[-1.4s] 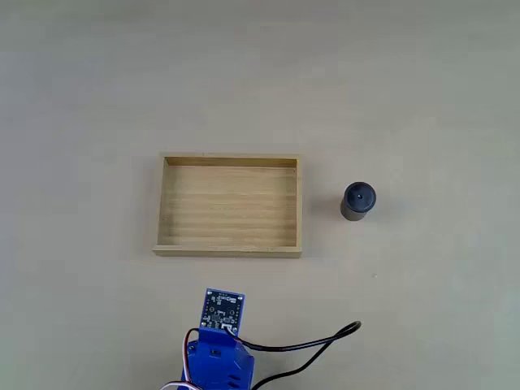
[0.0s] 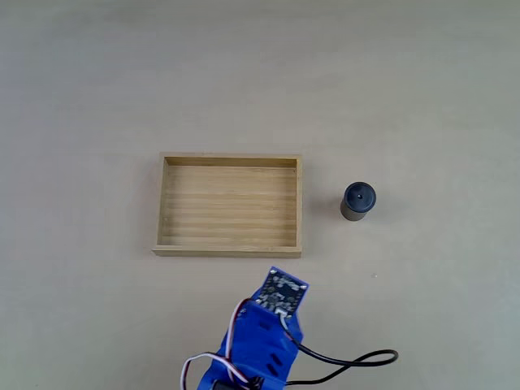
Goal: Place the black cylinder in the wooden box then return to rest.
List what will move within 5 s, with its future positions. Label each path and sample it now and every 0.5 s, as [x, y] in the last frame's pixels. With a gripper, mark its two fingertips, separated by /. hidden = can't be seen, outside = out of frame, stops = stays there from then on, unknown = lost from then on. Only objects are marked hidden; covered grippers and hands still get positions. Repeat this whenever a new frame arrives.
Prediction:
blue robot gripper: [275, 291]/[284, 295] [296, 264]/[312, 271] [318, 238]/[341, 246] [335, 213]/[367, 225] [341, 199]/[377, 214] [345, 192]/[382, 208] [346, 181]/[384, 198] [341, 175]/[378, 192] [338, 179]/[374, 195] [338, 186]/[374, 202] [339, 192]/[374, 207]

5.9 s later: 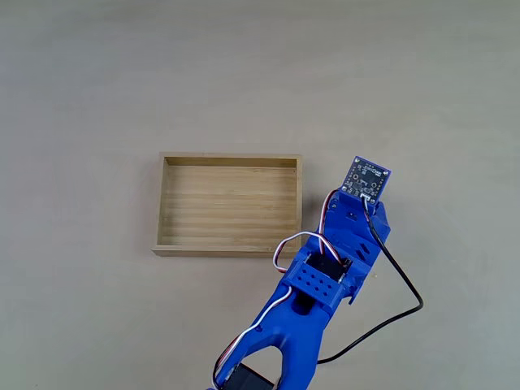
black cylinder: hidden hidden [322, 172] [277, 191] [242, 200] [236, 198] [234, 195] [234, 197] stops
blue robot gripper: [344, 196]/[374, 210] [348, 189]/[378, 203] [321, 169]/[356, 181] [260, 180]/[298, 185] [225, 190]/[262, 192] [219, 188]/[255, 190] [218, 186]/[253, 187] [218, 187]/[253, 188] [218, 188]/[253, 189] [219, 190]/[253, 191] [219, 181]/[258, 182]

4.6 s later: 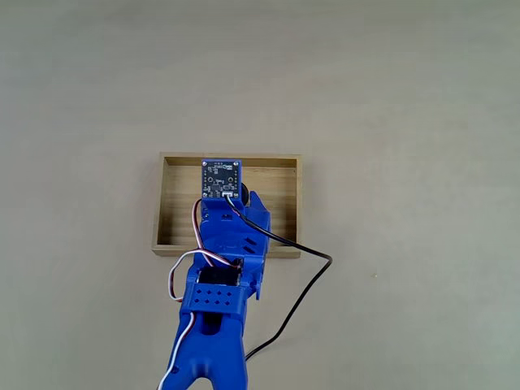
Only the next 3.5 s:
blue robot gripper: [219, 190]/[253, 191] [218, 182]/[256, 184] [211, 202]/[247, 206] [210, 255]/[239, 260] [223, 300]/[234, 301] [225, 318]/[233, 320] [226, 326]/[234, 328] [226, 326]/[235, 328]

